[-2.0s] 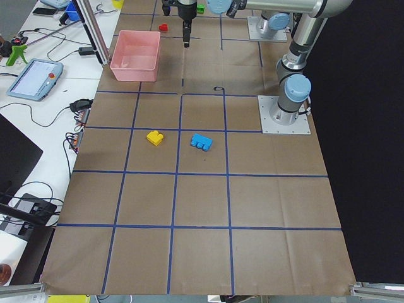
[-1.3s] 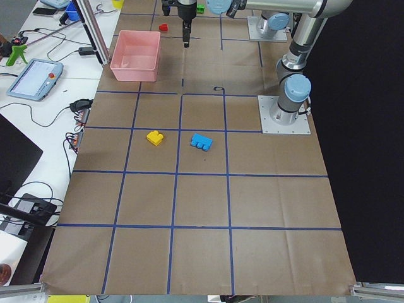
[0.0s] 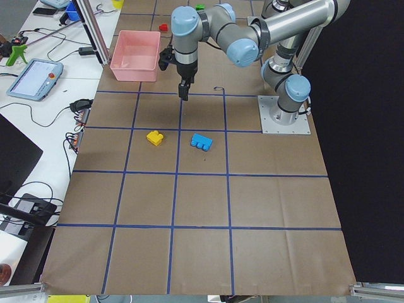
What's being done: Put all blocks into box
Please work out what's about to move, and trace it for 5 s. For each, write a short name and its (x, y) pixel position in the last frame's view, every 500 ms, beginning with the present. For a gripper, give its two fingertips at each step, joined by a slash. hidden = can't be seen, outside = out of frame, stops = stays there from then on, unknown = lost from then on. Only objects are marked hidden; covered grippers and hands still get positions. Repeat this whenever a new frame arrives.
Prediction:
blue block: (201, 142) (201, 142) (201, 142) (201, 142) (201, 142) (201, 142) (202, 142) (202, 142) (197, 137) (183, 122) (169, 106)
robot's left gripper: (187, 108)/(194, 91) (191, 123)/(199, 107) (188, 132)/(195, 116) (188, 139)/(195, 124) (190, 145)/(197, 131) (193, 146)/(200, 132) (196, 148)/(203, 135) (197, 147)/(202, 138) (196, 148)/(201, 139) (185, 142)/(190, 132) (164, 117)/(168, 107)
robot's right gripper: outside outside outside outside outside outside outside (195, 1)/outside (200, 8)/(201, 2) (202, 8)/(204, 2) (203, 8)/(205, 1)

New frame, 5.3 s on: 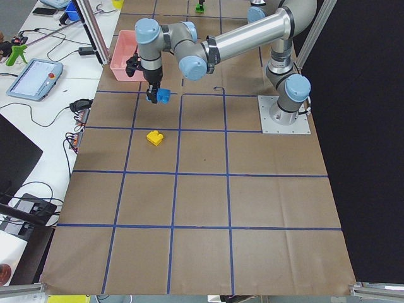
blue block: (159, 95) (147, 60) (139, 40) (138, 53) (138, 66) (138, 66) (138, 66) (138, 66) hidden hidden (138, 66)
green block: (200, 9) hidden hidden hidden (199, 0) hidden hidden (144, 8) (140, 16) (134, 30) (146, 48)
robot's left gripper: (149, 88)/(151, 78) (140, 48)/(140, 39) (135, 48)/(135, 39) (134, 61)/(134, 53) (133, 59)/(133, 48) (133, 42)/(132, 29) (131, 41)/(133, 28) (122, 79)/(128, 65) (125, 114)/(137, 100) (136, 122)/(150, 109) (145, 134)/(157, 122)
robot's right gripper: (203, 8)/(205, 2) (202, 10)/(205, 3) (203, 10)/(204, 6) (202, 7)/(204, 3) (202, 0)/outside outside outside (157, 4)/(157, 1) (138, 27)/(139, 24) (139, 33)/(139, 30) (139, 31)/(139, 26)

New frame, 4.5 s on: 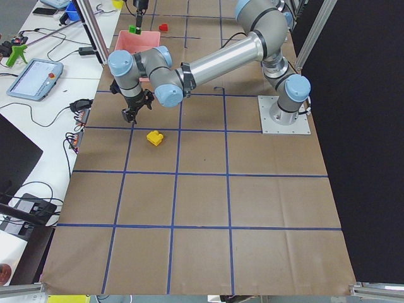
yellow block: (155, 138) (155, 138) (155, 138) (155, 138) (156, 138) (149, 122) (139, 99) (130, 76) (128, 60) (130, 54) (132, 61)
green block: (134, 30) (146, 48) (150, 55) (150, 55) (151, 56) hidden hidden hidden hidden (151, 57) (152, 58)
robot's left gripper: (136, 122)/(150, 109) (145, 134)/(157, 122) (149, 139)/(161, 127) (149, 142)/(161, 130) (152, 142)/(160, 133) (149, 140)/(157, 132) (134, 126)/(142, 117) (125, 88)/(129, 78) (126, 59)/(126, 50) (131, 61)/(131, 53) (130, 64)/(130, 53)
robot's right gripper: (139, 33)/(139, 30) (139, 31)/(139, 26) (145, 11)/(146, 4) outside (165, 13)/(164, 5) (165, 25)/(165, 18) (166, 30)/(166, 23) (168, 31)/(168, 24) (167, 31)/(167, 26) (167, 29)/(167, 27) (167, 21)/(167, 18)

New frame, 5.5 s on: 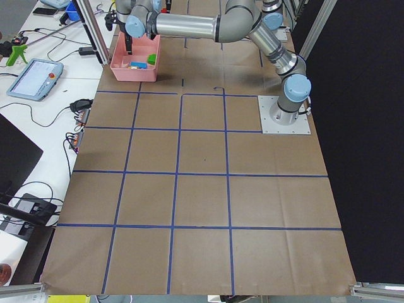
red block: (165, 11) (156, 19) (148, 27) (143, 35) (141, 52) (140, 57) stops
robot's left gripper: (133, 49)/(133, 37) (146, 56)/(149, 43) (176, 51)/(178, 39) (187, 50)/(188, 37) stops
robot's right gripper: (170, 11)/(170, 8) (163, 15)/(164, 14) (150, 29)/(152, 28) (146, 36)/(148, 34) (144, 33)/(149, 30) (154, 18)/(156, 12) outside outside outside stops

